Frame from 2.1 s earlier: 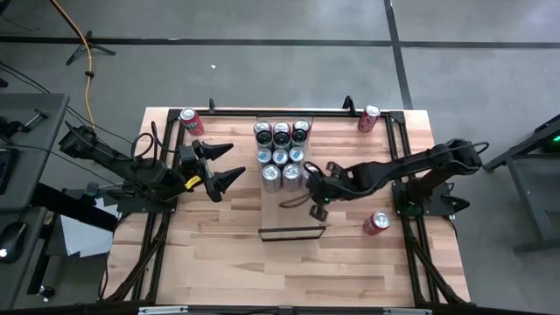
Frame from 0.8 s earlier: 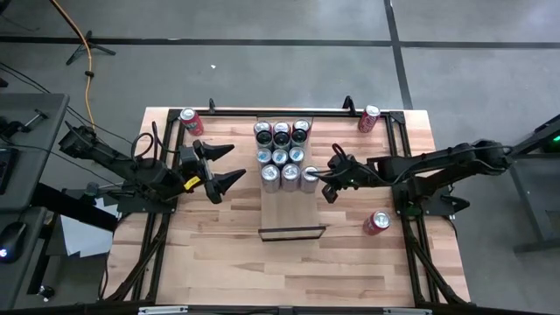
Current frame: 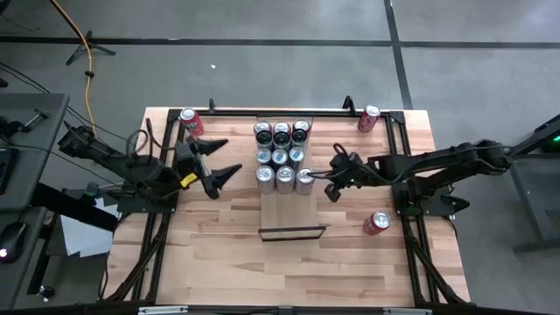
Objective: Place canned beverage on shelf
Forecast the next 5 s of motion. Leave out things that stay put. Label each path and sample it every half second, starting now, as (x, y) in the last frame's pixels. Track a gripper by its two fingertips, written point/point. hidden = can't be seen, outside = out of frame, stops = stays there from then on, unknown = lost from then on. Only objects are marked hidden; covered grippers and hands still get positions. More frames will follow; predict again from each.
red soda can: (192, 122) (192, 122) (192, 122) (192, 122) (193, 122) (195, 122) (211, 108) (235, 147) (249, 199) (257, 206) (263, 212)
robot's left gripper: (229, 141)/(239, 163) (212, 122)/(230, 128) (178, 115)/(199, 111) (177, 119)/(196, 112) (180, 122)/(197, 113) (187, 123)/(197, 117) (204, 104)/(215, 103) (230, 137)/(234, 149) (247, 189)/(251, 203) (255, 196)/(258, 210) (263, 203)/(266, 216)
robot's right gripper: (324, 176)/(324, 176) (340, 159)/(340, 159) (341, 156)/(341, 156) (341, 156)/(341, 156) (343, 157)/(343, 157) (343, 157)/(343, 157) (343, 155)/(343, 155) (342, 155)/(342, 155) (342, 155)/(342, 155) (340, 157)/(340, 157) (339, 159)/(339, 159)

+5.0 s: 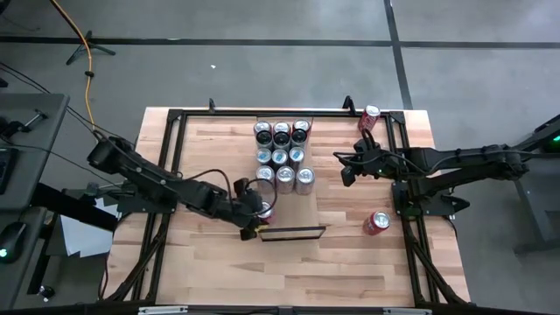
robot's left gripper: (263, 203)/(266, 216) (266, 202)/(267, 215) (267, 201)/(267, 215) (270, 195)/(271, 212) (273, 194)/(274, 215) (274, 186)/(273, 213) (265, 192)/(263, 218) (269, 182)/(268, 205) (272, 194)/(272, 194) (278, 192)/(278, 192) (285, 210)/(285, 210)

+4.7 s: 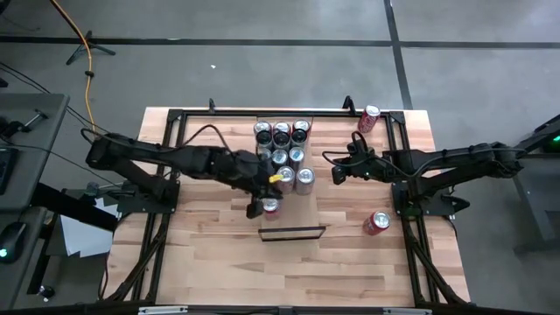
robot's left gripper: (281, 195)/(281, 195) (280, 213)/(280, 213) (274, 214)/(274, 214) (274, 220)/(274, 220) (275, 219)/(275, 219) (278, 209)/(278, 209) (277, 207)/(277, 207) (289, 209)/(289, 209) (286, 185)/(286, 185) (284, 191)/(284, 191) (285, 180)/(285, 180)
robot's right gripper: (333, 160)/(333, 160) (334, 160)/(335, 160) (335, 161)/(335, 161) (335, 161)/(335, 161) (335, 161)/(335, 161) (335, 161)/(335, 161) (335, 161)/(335, 161) (335, 161)/(335, 161) (325, 179)/(325, 179) (331, 201)/(331, 201) (331, 200)/(331, 200)

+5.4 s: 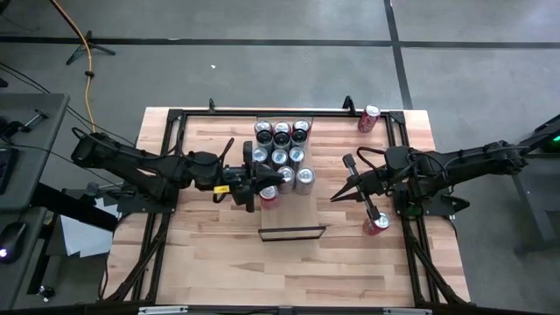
robot's left gripper: (284, 178)/(284, 178) (283, 179)/(283, 179) (262, 175)/(262, 175) (257, 170)/(257, 170) stops
robot's right gripper: (331, 200)/(331, 200) (329, 194)/(329, 194) (327, 170)/(327, 170) (327, 161)/(327, 160) (333, 159)/(341, 144) (373, 197)/(391, 189) (375, 212)/(394, 206) (375, 212)/(395, 208) (371, 212)/(391, 209) (372, 218)/(393, 214) (372, 223)/(393, 218)

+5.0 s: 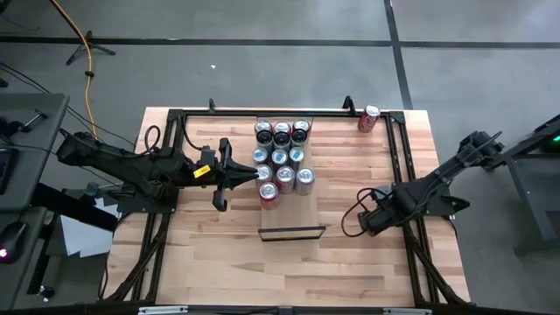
red soda can: (374, 221) hidden hidden hidden hidden (306, 201) (306, 202) (306, 202) (306, 202) (306, 202) (301, 200)
robot's right gripper: (372, 223)/(393, 218) (373, 224)/(389, 220) (341, 207)/(357, 201) (307, 202)/(321, 192) (304, 205)/(318, 196) (300, 207)/(317, 195) (299, 199)/(317, 187) (331, 202)/(341, 181) (338, 216)/(339, 215) (323, 203)/(323, 203) (310, 207)/(310, 207)

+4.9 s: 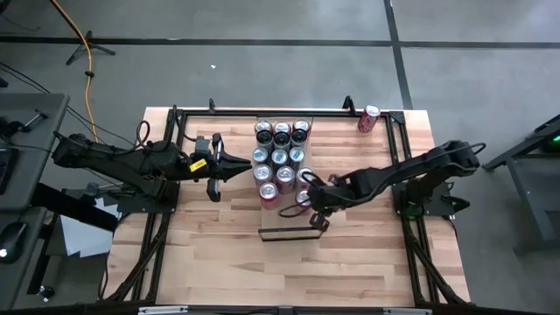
red soda can: (304, 201) (298, 199) (293, 197) (288, 198) stops
robot's left gripper: (251, 164)/(251, 164) (251, 163)/(251, 163) (251, 163)/(251, 163) (251, 163)/(251, 163) (246, 162)/(246, 162) (246, 161)/(246, 161) (246, 156)/(246, 156) (246, 153)/(246, 153) (246, 163)/(246, 163) stops
robot's right gripper: (315, 206)/(315, 206) (302, 203)/(302, 203) (305, 206)/(305, 206) (301, 195)/(301, 195) (313, 190)/(313, 190) (335, 151)/(335, 151) (336, 141)/(336, 141) (344, 109)/(355, 104) (360, 97)/(381, 100) (362, 105)/(381, 109) (361, 111)/(380, 114)

